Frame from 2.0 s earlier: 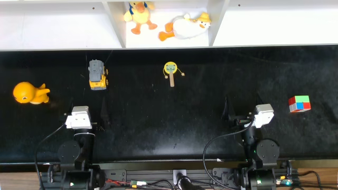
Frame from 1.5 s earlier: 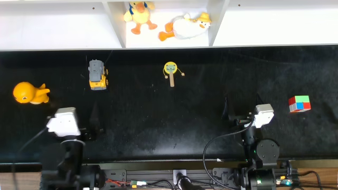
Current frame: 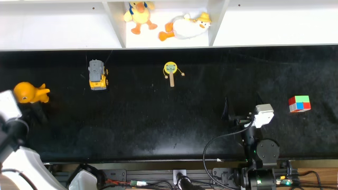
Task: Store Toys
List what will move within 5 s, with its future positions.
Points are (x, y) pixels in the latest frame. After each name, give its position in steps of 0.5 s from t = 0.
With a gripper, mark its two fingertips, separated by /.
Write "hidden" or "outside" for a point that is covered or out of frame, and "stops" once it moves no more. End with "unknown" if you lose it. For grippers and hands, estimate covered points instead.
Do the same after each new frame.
orange dinosaur toy: (31, 93) (31, 93) (31, 93) (33, 92) (31, 86) (26, 69) (38, 53) (37, 46) (36, 39) (35, 35) (34, 34)
robot's left gripper: (11, 112)/(39, 102) (5, 105)/(35, 97) (8, 100)/(36, 92) (19, 94)/(27, 91) (20, 89)/(25, 87) (13, 69)/(19, 67) (23, 52)/(30, 50) (20, 41)/(27, 39) (19, 35)/(27, 33) (22, 31)/(30, 29) (22, 31)/(30, 29)

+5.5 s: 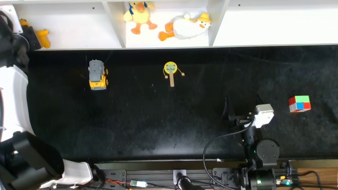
robot's left gripper: (19, 33)/(27, 31) (20, 32)/(28, 30) (20, 31)/(28, 28) (18, 29)/(29, 26) (11, 28)/(41, 21) (10, 35)/(40, 28) (14, 60)/(45, 51) (63, 77)/(91, 74) (76, 73)/(101, 69) (83, 75)/(107, 71) (91, 74)/(103, 72)

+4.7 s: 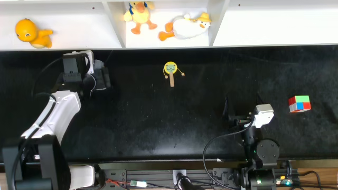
yellow and grey toy truck: (98, 75) (97, 75) (94, 61) (89, 43) (89, 34) (90, 30) stops
robot's left gripper: (86, 77)/(107, 73) (91, 74)/(103, 72) (83, 64)/(96, 61) (79, 41)/(92, 39) (83, 29)/(96, 27) (75, 35)/(101, 31) (71, 65)/(98, 60) (83, 87)/(111, 90) (79, 98)/(107, 98) stops

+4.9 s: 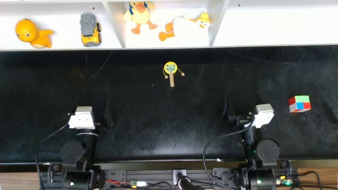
robot's right gripper: (228, 96)/(257, 93) (226, 95)/(254, 93) (194, 96)/(220, 88) (180, 88)/(205, 81) (174, 82)/(198, 81) (163, 76)/(187, 75) (164, 81)/(180, 80) (172, 82)/(174, 82) (205, 87)/(208, 87) (244, 67)/(247, 67) (249, 48)/(252, 47)

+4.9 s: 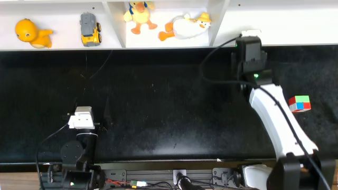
robot's right gripper: (250, 54)/(252, 54) (246, 32)/(249, 32) (246, 34)/(248, 34) (232, 40)/(259, 38) (250, 97)/(280, 99) (282, 105)/(309, 119) (278, 113)/(305, 125) (268, 103)/(295, 112) (286, 120)/(315, 122) (304, 119)/(333, 117) (290, 105)/(316, 102)

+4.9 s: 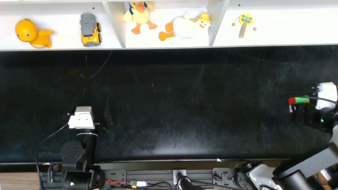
multicoloured puzzle cube: (299, 104) (299, 104) (299, 104) (299, 104) (314, 79) (312, 51) (300, 37) (296, 31) stops
robot's right gripper: (293, 107)/(319, 103) (292, 107)/(318, 104) (290, 109)/(315, 106) (295, 107)/(307, 105) (305, 87)/(319, 85) (309, 53)/(323, 50) (293, 36)/(306, 34) (291, 34)/(303, 33) (291, 33)/(305, 31) (286, 32)/(311, 29) (273, 58)/(301, 56)

